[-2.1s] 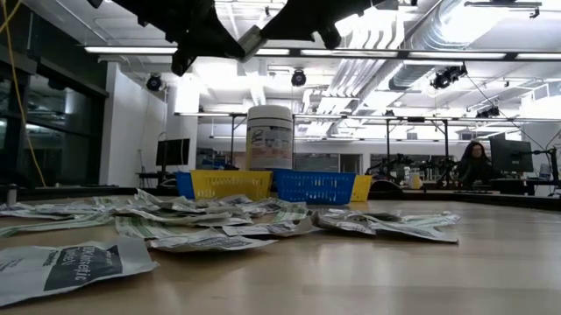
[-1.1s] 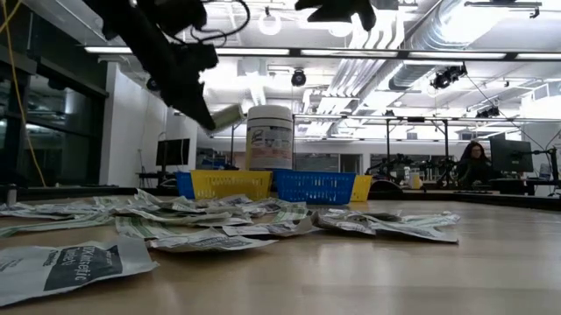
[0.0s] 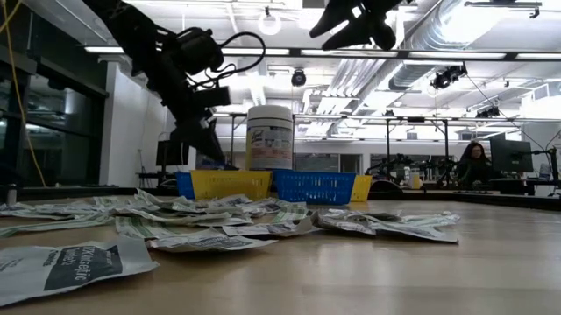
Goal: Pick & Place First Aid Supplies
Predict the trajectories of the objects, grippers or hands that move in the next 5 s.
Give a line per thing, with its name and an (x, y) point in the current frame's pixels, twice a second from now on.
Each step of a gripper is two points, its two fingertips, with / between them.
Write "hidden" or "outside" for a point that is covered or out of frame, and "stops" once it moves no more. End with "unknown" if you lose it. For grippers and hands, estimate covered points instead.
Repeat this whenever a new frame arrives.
white wipe packet: (393, 218) (393, 218) (393, 218) (393, 218) (393, 218) (392, 217) (383, 209) (357, 176) (314, 104) (284, 39) (276, 24)
robot's left gripper: (222, 157)/(221, 160) (219, 127)/(220, 127) (221, 102)/(220, 98) (202, 109)/(199, 105) (196, 112)/(193, 108) (197, 112)/(194, 107) (197, 112)/(194, 107) (197, 112)/(194, 107) (229, 79)/(227, 71) (252, 43)/(252, 32) (263, 22)/(264, 11)
robot's right gripper: (311, 37)/(322, 49) (353, 72)/(360, 84) (367, 120)/(375, 130) (373, 196)/(378, 196) (366, 205)/(370, 202) (365, 220)/(369, 216) (366, 223)/(368, 222) (355, 179)/(355, 179) (309, 104)/(309, 104) (286, 36)/(286, 36) (279, 24)/(279, 25)

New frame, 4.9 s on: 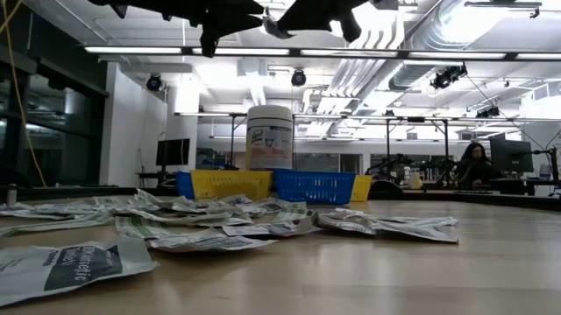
white wipe packet: (277, 25) (271, 18) (265, 22) (262, 33) (258, 44) (246, 73) (228, 114) (210, 154) hidden hidden hidden
robot's left gripper: (263, 22)/(264, 10) (266, 33)/(268, 22) (273, 30)/(273, 30) (272, 33)/(272, 33) (264, 49)/(264, 49) (243, 68)/(243, 68) (218, 130)/(218, 130) (212, 157)/(212, 157) (208, 165)/(210, 164) (212, 155)/(216, 151) (216, 125)/(220, 120)
robot's right gripper: (279, 26)/(280, 26) (273, 11)/(273, 11) (272, 11)/(272, 12) outside outside outside outside outside outside outside outside/(358, 1)

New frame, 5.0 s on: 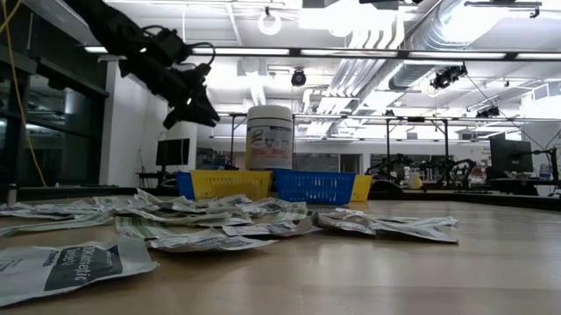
long white bandage packet: (412, 221) (412, 221) (412, 221) (412, 221) (412, 221) (412, 221) (412, 221) (412, 220) (413, 214) (375, 184) (337, 114)
pale bandage packet: (341, 214) (341, 214) (341, 214) (341, 214) (341, 214) (341, 214) (341, 214) (341, 214) (341, 214) (332, 205) (337, 214)
robot's left gripper: (216, 125)/(220, 120) (188, 119)/(193, 114) (191, 104)/(196, 98) (199, 96)/(203, 89) (200, 95)/(203, 89) (200, 95)/(202, 89) (200, 95)/(202, 90) (199, 95)/(202, 90) (199, 96)/(202, 90) (202, 93)/(204, 87) (227, 67)/(229, 58)
robot's right gripper: outside/(358, 1) outside/(356, 7) (377, 51)/(376, 65) (417, 95)/(415, 113) (436, 174)/(454, 178) (437, 201)/(458, 201) (435, 228)/(457, 227) (443, 238)/(456, 237) (449, 234)/(449, 234) (408, 177)/(408, 177) (368, 112)/(368, 112)

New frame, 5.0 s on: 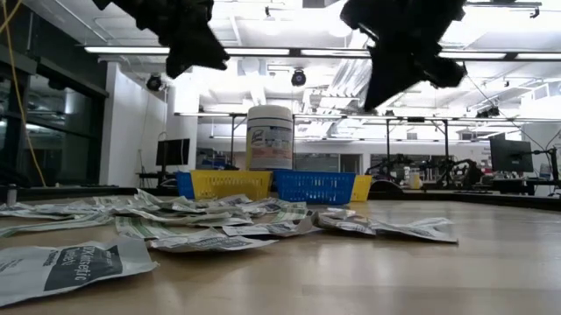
long white bandage packet: (337, 114) (306, 48) (295, 32) (295, 34) (290, 34) (286, 34) (277, 45) (254, 105) (230, 165) (229, 168) (227, 171)
robot's left gripper: (227, 67)/(229, 58) (256, 37)/(258, 26) (265, 40)/(267, 28) (271, 29)/(272, 6) (270, 37)/(274, 13) (270, 30)/(271, 29) (264, 48)/(264, 48) (231, 115)/(231, 115) (224, 163)/(224, 163) (224, 167)/(230, 163) (212, 167)/(221, 164)
robot's right gripper: (368, 112)/(368, 112) (323, 50)/(323, 50) (315, 36)/(315, 36) (314, 38)/(314, 38) (301, 29)/(301, 29) (300, 29)/(300, 29) (299, 13)/(307, 21) outside/(337, 9) (326, 2)/(338, 14) (329, 13)/(342, 24) (339, 33)/(351, 45)

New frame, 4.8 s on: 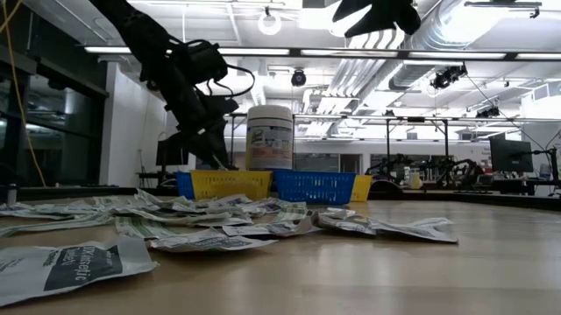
pale bandage packet: (337, 214) (337, 214) (337, 214) (337, 214) (334, 209) (331, 208) (316, 180) (307, 97) (302, 26) (290, 9) (288, 6)
robot's left gripper: (217, 167)/(226, 162) (210, 166)/(219, 164) (230, 127)/(238, 120) (235, 100)/(243, 91) (224, 108)/(231, 101) (214, 121)/(221, 115) (218, 119)/(225, 112) (243, 96)/(250, 85) (276, 35)/(278, 17) (280, 21)/(283, 3) (281, 18)/outside
robot's right gripper: (333, 22)/(345, 35) (345, 62)/(356, 72) (353, 151)/(360, 153) (347, 197)/(348, 192) (344, 218)/(345, 215) (344, 218)/(345, 217) (332, 179)/(333, 179) (324, 92)/(324, 92) (319, 24)/(319, 24) (309, 7)/(309, 7) (306, 2)/(306, 2)

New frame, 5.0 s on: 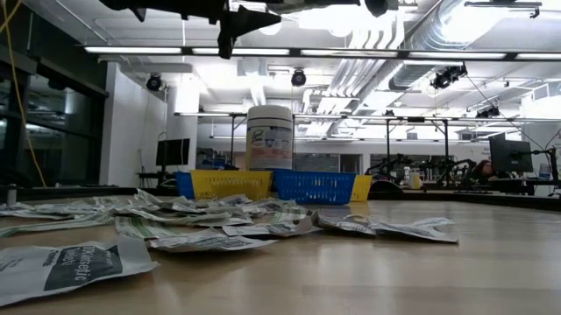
pale bandage packet: (288, 6) (284, 24) (281, 42) (267, 80) (244, 135) (237, 161) (234, 168) hidden hidden hidden hidden
robot's left gripper: (281, 18)/outside (282, 10)/(282, 8) (282, 10)/(282, 9) (252, 91)/(252, 91) (233, 138)/(233, 138) (226, 161)/(226, 161) (223, 167)/(226, 164) (217, 169)/(225, 165) (211, 155)/(218, 152) (208, 124)/(215, 116) (210, 111)/(215, 102)
robot's right gripper: (306, 2)/(306, 2) outside outside/(310, 1) outside outside outside outside outside/(344, 3) (333, 6)/(344, 19) (309, 88)/(312, 90) (309, 171)/(304, 168)

